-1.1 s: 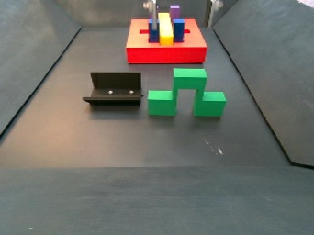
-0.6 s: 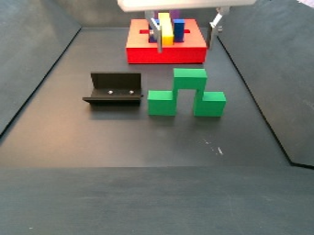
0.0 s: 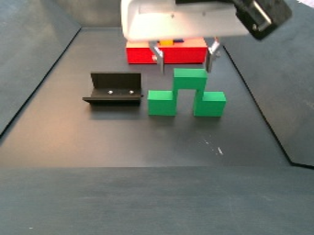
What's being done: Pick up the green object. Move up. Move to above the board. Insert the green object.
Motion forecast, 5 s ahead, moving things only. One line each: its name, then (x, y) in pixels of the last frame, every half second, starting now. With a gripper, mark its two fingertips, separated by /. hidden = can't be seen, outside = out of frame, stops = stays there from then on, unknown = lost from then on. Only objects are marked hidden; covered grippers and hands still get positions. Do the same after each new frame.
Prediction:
green arch-shaped block: (187, 93) (187, 93) (191, 92) (193, 90) (193, 87) (196, 88) hidden hidden hidden hidden hidden
gripper: (163, 72)/(205, 70) (170, 84)/(211, 82) (178, 86)/(203, 85) (182, 84)/(200, 84) (182, 80)/(200, 80) (184, 82)/(202, 82) (187, 60)/(207, 60) outside outside outside outside

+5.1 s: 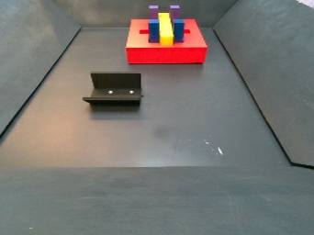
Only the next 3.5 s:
green arch-shaped block: hidden hidden (170, 2) (166, 9) (166, 13) (165, 16) (165, 21) (165, 27)
gripper: outside outside outside outside (159, 7)/(171, 7) (157, 7)/(169, 7) (158, 14)/(170, 14) (158, 23)/(169, 23)

